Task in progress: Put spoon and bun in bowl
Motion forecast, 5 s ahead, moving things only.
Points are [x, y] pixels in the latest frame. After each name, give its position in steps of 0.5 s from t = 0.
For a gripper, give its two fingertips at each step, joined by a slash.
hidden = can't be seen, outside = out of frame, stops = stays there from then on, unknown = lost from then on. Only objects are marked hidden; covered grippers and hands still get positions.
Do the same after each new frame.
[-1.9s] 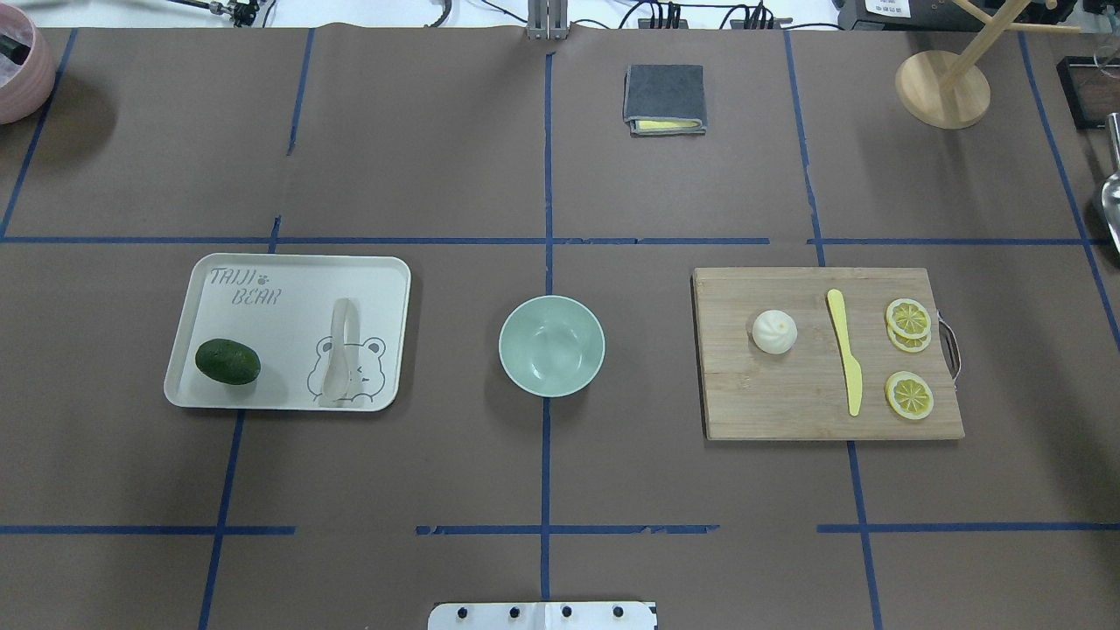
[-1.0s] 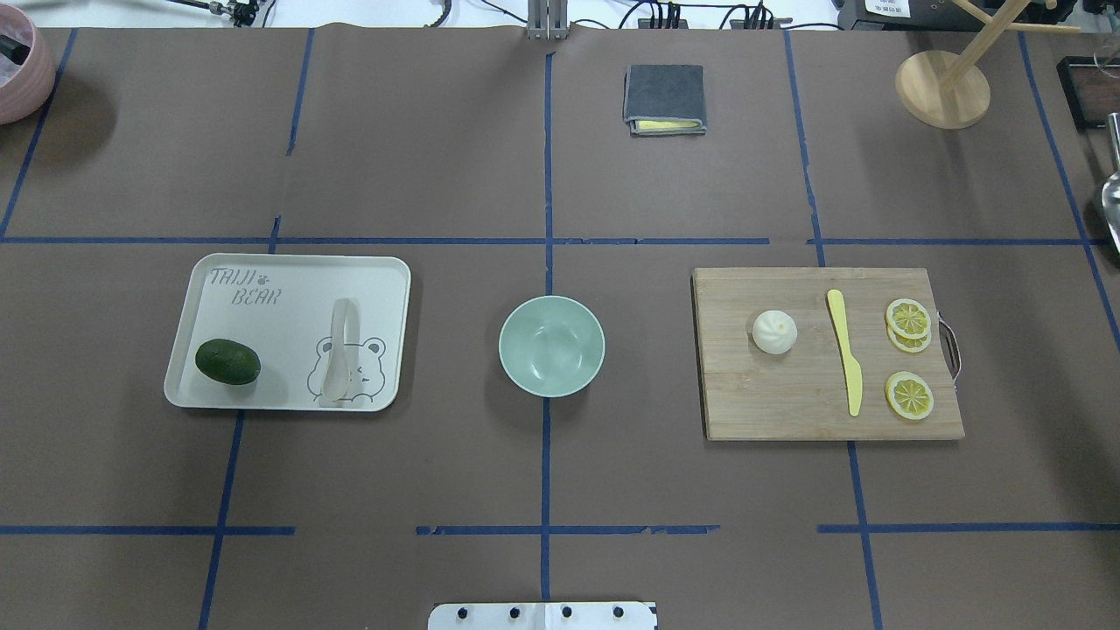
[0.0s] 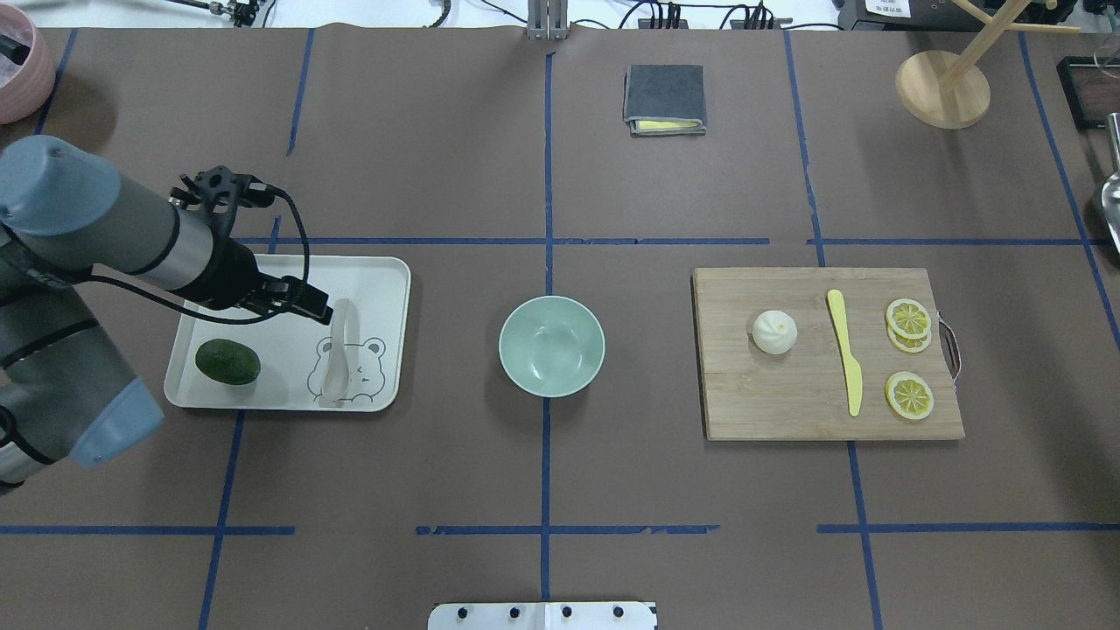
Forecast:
white soup spoon: [338, 355] [338, 355] [338, 355] [338, 355] [347, 342] [435, 315] [511, 309] [542, 320] [546, 329] stops
robot's left gripper: [269, 307]/[326, 316] [281, 302]/[342, 308] [306, 323]/[363, 327] [320, 330]/[365, 333] [345, 325]/[357, 326] [431, 288]/[442, 289] [525, 282]/[537, 283] [539, 294]/[555, 295] [482, 293]/[542, 298] [352, 234]/[416, 246] [243, 204]/[309, 224]
robot's right gripper: outside outside outside outside outside outside outside outside outside [952, 292]/[1014, 289] [764, 331]/[829, 336]

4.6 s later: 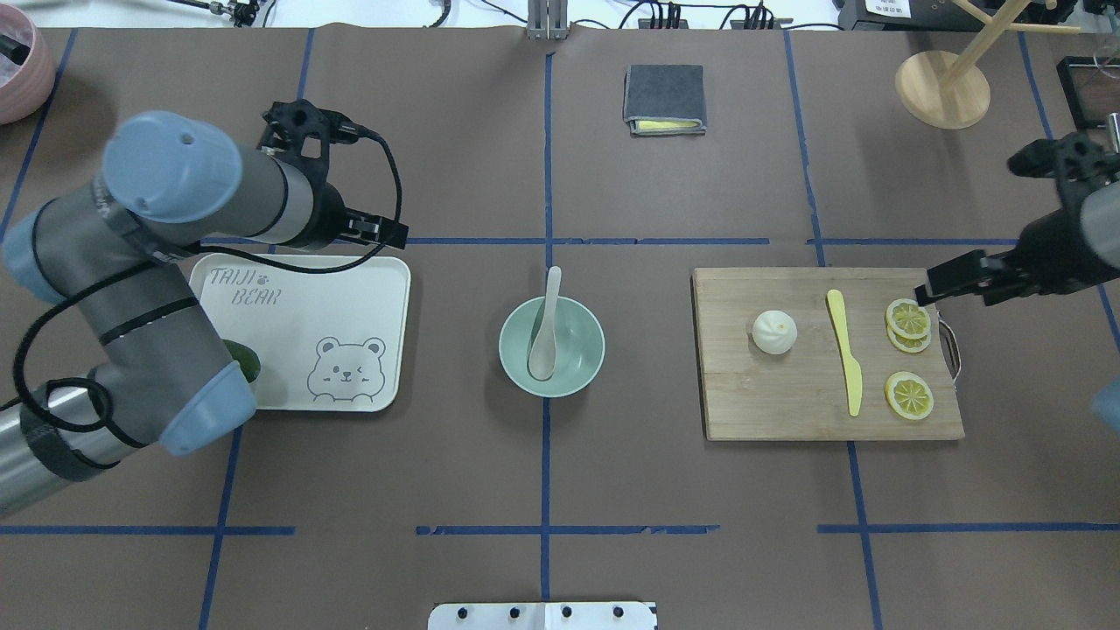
white steamed bun: [773, 331] [773, 331] [773, 331] [773, 331] [773, 331] [773, 331] [734, 309] [619, 318] [544, 344] [550, 362] [551, 364]
robot's left gripper: [335, 227]/[399, 240] [236, 203]/[302, 224] [225, 203]/[291, 225] [227, 204]/[292, 225] [228, 203]/[293, 224] [228, 202]/[294, 224] [228, 203]/[294, 224] [225, 202]/[290, 224] [224, 201]/[289, 224] [222, 201]/[287, 224] [156, 174]/[219, 206]
robot's right gripper: [919, 298]/[982, 297] [751, 332]/[816, 338] [737, 334]/[805, 338] [745, 331]/[808, 335] [751, 330]/[807, 334] [768, 332]/[788, 334] [741, 310]/[748, 311] [613, 314]/[619, 315] [544, 336]/[549, 337] [523, 333]/[562, 343] [591, 294]/[659, 314]

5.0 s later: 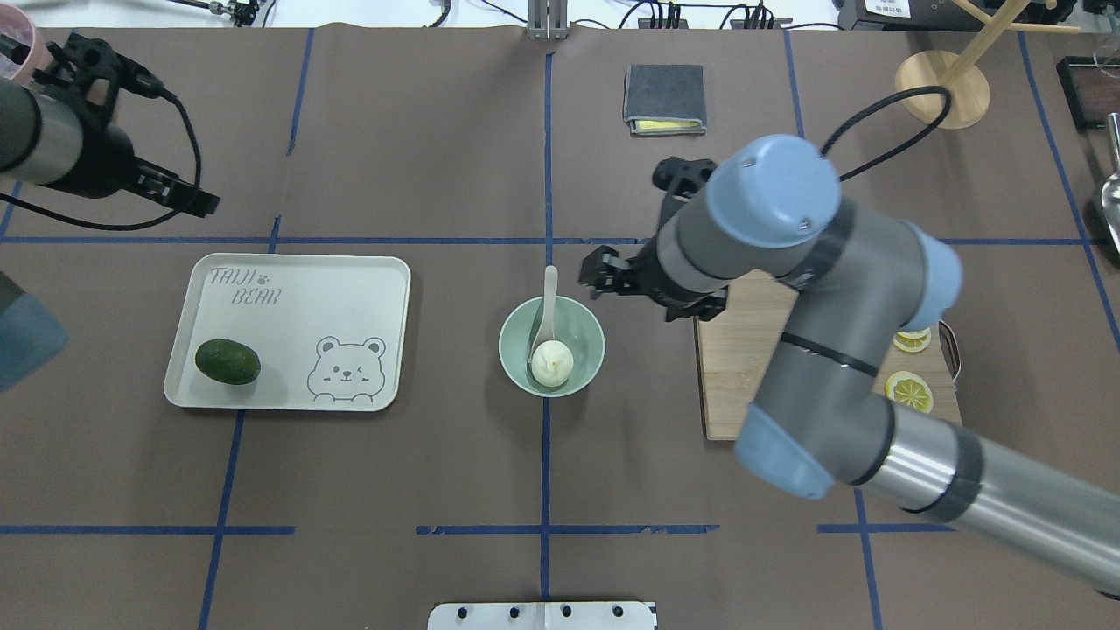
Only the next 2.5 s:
robot's left gripper: [152, 173]/[216, 205] outside/[7, 180] outside outside outside outside
robot's right gripper: [595, 294]/[663, 314] [820, 256]/[889, 263] [1049, 254]/[1118, 250] outside outside outside

